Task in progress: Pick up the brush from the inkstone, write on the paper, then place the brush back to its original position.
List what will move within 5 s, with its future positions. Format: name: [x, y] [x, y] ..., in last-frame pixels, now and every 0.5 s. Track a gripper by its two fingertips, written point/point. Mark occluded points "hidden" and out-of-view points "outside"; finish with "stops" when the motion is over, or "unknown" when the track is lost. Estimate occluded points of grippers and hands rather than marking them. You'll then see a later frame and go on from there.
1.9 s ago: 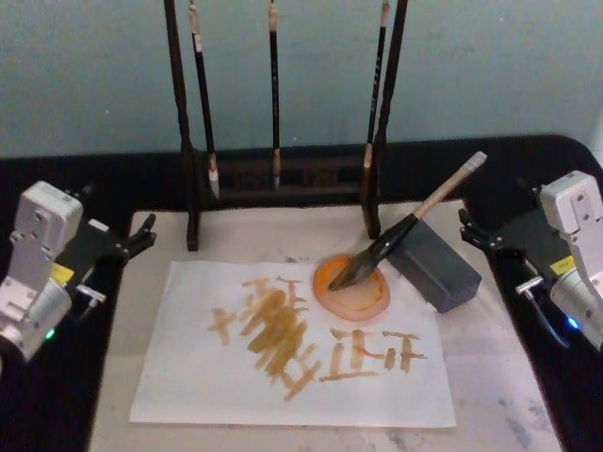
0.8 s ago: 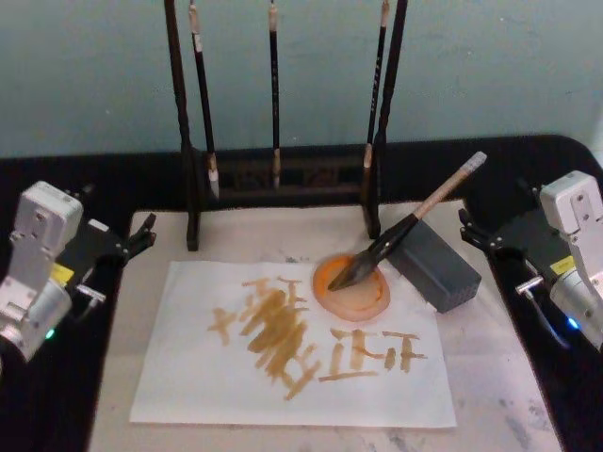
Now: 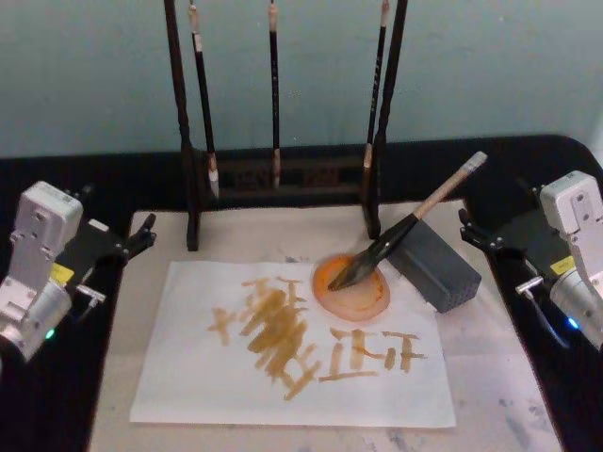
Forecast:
robot's right gripper: [462, 210]/[516, 178] [462, 210]/[516, 178] [462, 210]/[517, 178] [462, 209]/[518, 180] [456, 199]/[508, 190] [447, 187]/[487, 199] [436, 177]/[470, 197] [430, 171]/[462, 194] [426, 174]/[457, 197] [424, 171]/[455, 194] [427, 174]/[452, 192]

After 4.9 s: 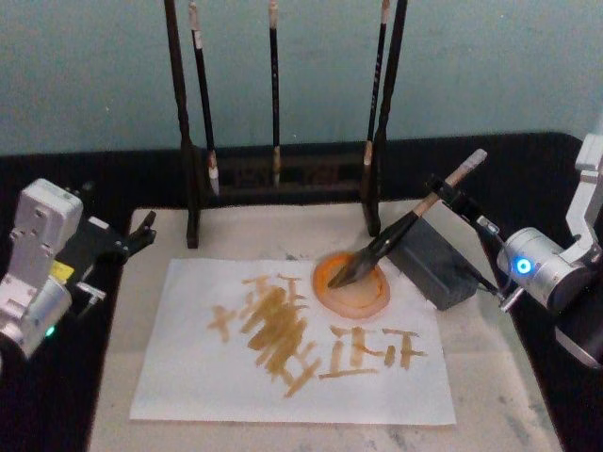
large calligraphy brush with wooden handle: [403, 226] [403, 226] [404, 228] [405, 215] [406, 202] [408, 202] [412, 204] [415, 206] [419, 239] [417, 264] [409, 274]
robot's right gripper: [426, 173]/[453, 193] [433, 179]/[446, 188] [438, 182]/[444, 186] [438, 180]/[444, 184] [435, 153]/[441, 157] [428, 124]/[436, 126] [422, 124]/[431, 121] [417, 157]/[426, 151] [424, 196]/[433, 188] [417, 218]/[425, 209] [402, 234]/[410, 225]

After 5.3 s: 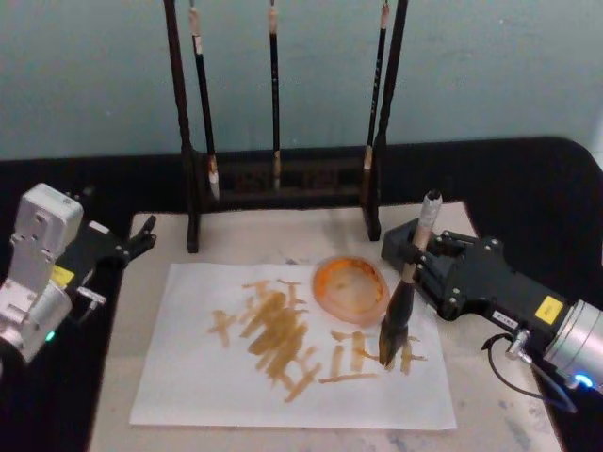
large calligraphy brush with wooden handle: [406, 281] [403, 284] [400, 287] [396, 288] [396, 292] [399, 295] [407, 299] [414, 301] [421, 303] [428, 305] [434, 303]
robot's right gripper: [401, 238]/[409, 228] [398, 244]/[406, 234] [393, 248]/[401, 237] [388, 249]/[396, 239] [387, 255]/[395, 244] [390, 258]/[398, 248] [398, 264]/[406, 253] [404, 268]/[412, 257] [410, 274]/[418, 262] [416, 274]/[424, 262] [421, 273]/[429, 261]

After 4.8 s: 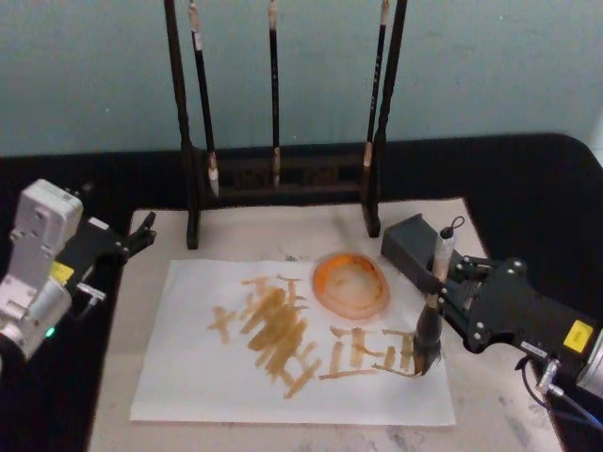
large calligraphy brush with wooden handle: [432, 305] [437, 300] [448, 261] [445, 219] [430, 188] [427, 177] [421, 190] [415, 200] [411, 206] [408, 213] [406, 218]
robot's right gripper: [420, 273]/[428, 261] [425, 265]/[433, 253] [439, 226]/[448, 214] [445, 180]/[455, 170] [441, 141]/[451, 135] [451, 123]/[459, 122] [449, 136]/[455, 137] [445, 151]/[451, 153] [442, 162]/[447, 165] [440, 170]/[445, 174] [439, 173]/[444, 177]

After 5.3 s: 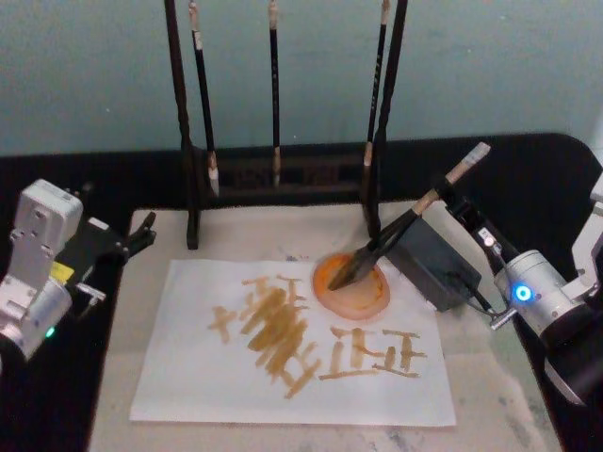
robot's right gripper: [439, 175]/[443, 178] [439, 174]/[443, 178] [433, 169]/[447, 180] [428, 166]/[452, 185] [429, 169]/[453, 189] [431, 172]/[455, 193] [446, 183]/[472, 204] [459, 199]/[488, 219] [439, 196]/[487, 201] [411, 206]/[469, 194] [405, 223]/[463, 208]

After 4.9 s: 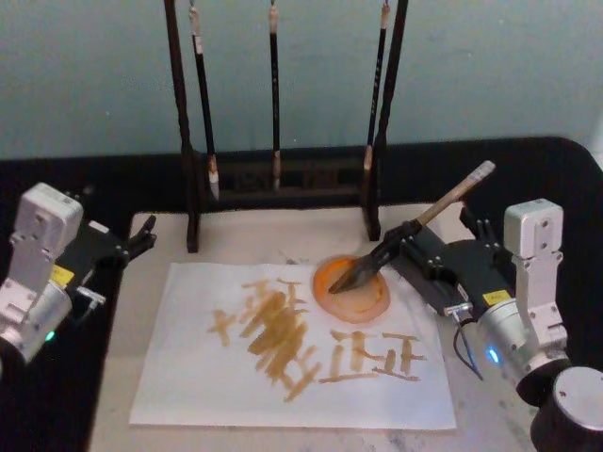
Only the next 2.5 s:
robot's right gripper: [406, 221]/[464, 206] [403, 234]/[461, 218] stops

